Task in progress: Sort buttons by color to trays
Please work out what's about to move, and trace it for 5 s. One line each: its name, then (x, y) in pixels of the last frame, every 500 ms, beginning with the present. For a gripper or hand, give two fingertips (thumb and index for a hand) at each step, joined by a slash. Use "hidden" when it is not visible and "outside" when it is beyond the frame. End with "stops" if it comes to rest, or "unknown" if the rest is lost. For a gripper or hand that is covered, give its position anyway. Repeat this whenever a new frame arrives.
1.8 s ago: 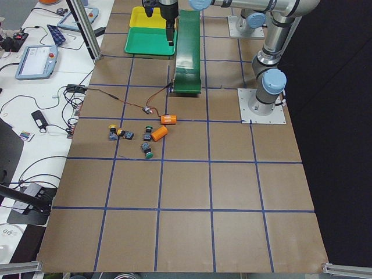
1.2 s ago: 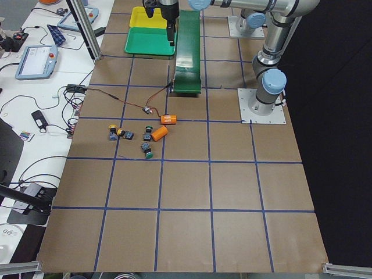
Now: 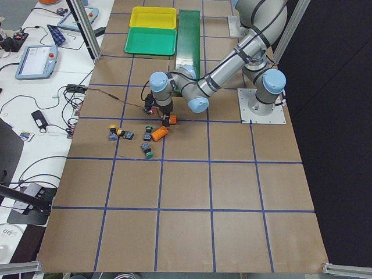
orange cylinder with white print: (169, 120) (169, 119) (170, 115) (183, 88) (189, 75) (189, 71) (187, 70) (187, 68) (188, 66) (188, 64) (188, 62)
robot's left gripper: (168, 126)/(171, 112) (168, 126)/(170, 116) (170, 116)/(172, 109) (180, 87)/(185, 81) (186, 74)/(192, 70) (181, 74)/(192, 69) (169, 90)/(182, 82) (156, 115)/(168, 105) (157, 129)/(163, 115) (158, 137)/(157, 122) (159, 140)/(157, 127)

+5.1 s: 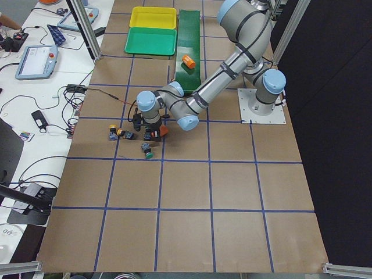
orange cylinder with white print: (188, 62) hidden hidden hidden hidden hidden hidden (189, 49) (189, 48) (189, 46) (189, 44)
plain orange cylinder: (160, 133) (163, 111) (166, 90) (173, 79) (184, 77) (186, 75) (186, 72) (187, 69) (187, 67) (187, 66) (187, 64)
robot's left gripper: (159, 140)/(158, 128) (164, 130)/(163, 122) (169, 96)/(165, 90) (182, 75)/(176, 72) (190, 76)/(184, 73) (189, 76)/(178, 69) (174, 95)/(166, 84) (156, 122)/(152, 108) (148, 133)/(147, 119) (148, 135)/(148, 121) (148, 139)/(150, 125)

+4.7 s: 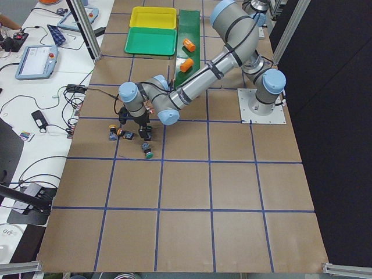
orange cylinder with white print: (189, 45) (189, 43) (189, 41) (189, 40) hidden hidden hidden (189, 33) (189, 31) (189, 30) (189, 28)
plain orange cylinder: (187, 65) (187, 63) (187, 61) (187, 59) (187, 57) (187, 55) hidden hidden (187, 50) (187, 48) (187, 46)
green push button: (148, 133) (147, 133) (146, 130) (153, 108) (167, 93) (182, 79) hidden hidden (182, 72) (182, 70) (182, 68)
human hand: (19, 30)/(22, 31) (19, 30)/(22, 31) (19, 30)/(22, 31) (20, 28)/(23, 30) (20, 29)/(23, 30) (19, 29)/(22, 31) (19, 30)/(22, 31) (18, 30)/(21, 32) (13, 33)/(12, 37) stops
robot's left gripper: (147, 137)/(148, 123) (148, 139)/(150, 125) (147, 136)/(150, 124) (155, 112)/(156, 101) (179, 84)/(178, 74) (188, 81)/(187, 71) (179, 80)/(177, 68) (163, 105)/(158, 92) (154, 144)/(147, 130) (153, 154)/(145, 142) (152, 156)/(146, 144)

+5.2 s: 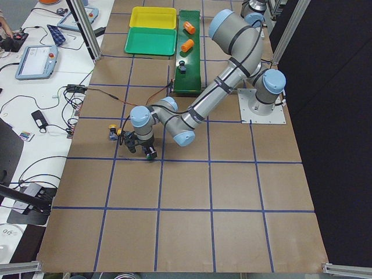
orange cylinder with white print: (189, 27) (189, 26) (189, 24) (189, 23) (189, 21) (189, 20) (188, 18) (188, 17) (188, 16) stops
plain orange cylinder: (187, 45) (188, 44) (188, 42) (188, 40) (188, 38) (188, 37) (188, 35) (188, 34) (188, 32) (188, 31) (189, 29)
green push button: (182, 67) (182, 65) (183, 63) (183, 61) (183, 59) (183, 57) (183, 55) (183, 54) (183, 52) (183, 50) (183, 49)
robot's left gripper: (153, 157)/(147, 146) (150, 153)/(149, 150) (151, 148)/(149, 145) (145, 150)/(140, 140) stops
robot's right gripper: outside outside (186, 1)/outside (187, 3)/outside (188, 1)/outside (188, 1)/outside (187, 1)/outside (187, 1)/outside (185, 1)/outside outside outside

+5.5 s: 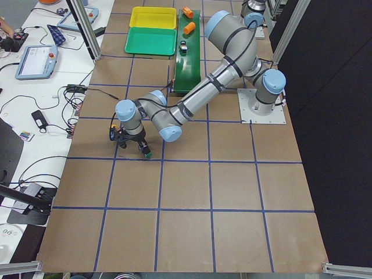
orange cylinder with white print: (188, 12) (187, 11) (187, 10) (186, 9) (185, 7) (185, 5) (182, 5) (178, 5) stops
plain orange cylinder: (189, 28) (189, 27) (189, 25) (189, 24) (189, 22) (189, 21) (190, 20) (190, 18) (191, 17) stops
green push button: (183, 47) (183, 45) (183, 44) (184, 42) (184, 40) (184, 39) (184, 38) hidden hidden hidden hidden
green push button: (146, 151) (146, 151) (145, 152) (145, 152) (148, 137) (152, 122) (162, 104) (177, 84) (183, 76) (184, 77) hidden
robot's left gripper: (147, 152)/(140, 140) (149, 156)/(141, 143) (148, 156)/(141, 143) (149, 157)/(141, 144) (149, 157)/(142, 147) (149, 143)/(144, 133) (169, 97)/(167, 87) (183, 79)/(183, 70) (185, 81)/(186, 72) (176, 82)/(176, 70) (148, 105)/(149, 92)
robot's right gripper: outside outside outside (183, 1)/outside (184, 3)/outside (185, 5)/outside (185, 10)/(196, 6) (187, 22)/(198, 19) (184, 27)/(195, 24) (183, 30)/(194, 27) (183, 32)/(193, 29)

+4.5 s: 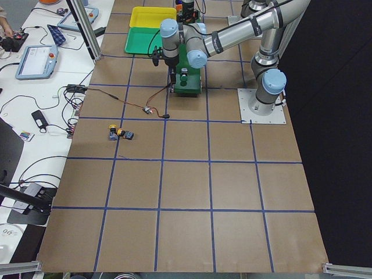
plain orange cylinder: (191, 15) (191, 14) (191, 12) (191, 11) (191, 10) (191, 9) (190, 8) (190, 6) (191, 5) (194, 4) (198, 2)
green push button: hidden hidden (183, 30) (173, 32) (163, 35) (159, 35) stops
green push button: (184, 77) hidden hidden hidden (184, 66) (184, 65) hidden hidden hidden hidden (185, 53)
yellow push button: (126, 134) (126, 134) (126, 134) (126, 133) (126, 133) (135, 120) (153, 101) (172, 83) (185, 70) hidden hidden
robot's left gripper: (175, 83)/(174, 71) (145, 108)/(147, 94) (124, 132)/(130, 118) (122, 139)/(128, 126) (126, 137)/(130, 129) (133, 121)/(136, 115) (161, 92)/(161, 86) (181, 76)/(181, 71) (186, 75)/(186, 68) (165, 80)/(164, 69) (127, 111)/(125, 97)
robot's right gripper: (183, 31)/(194, 27) (183, 33)/(193, 29) (185, 34)/(192, 31) (183, 30)/(185, 29) (172, 27)/(172, 27) (161, 22)/(161, 22) (170, 14)/(178, 10) (181, 13)/(191, 7) (185, 11)/(195, 5) (183, 5)/outside (183, 5)/outside

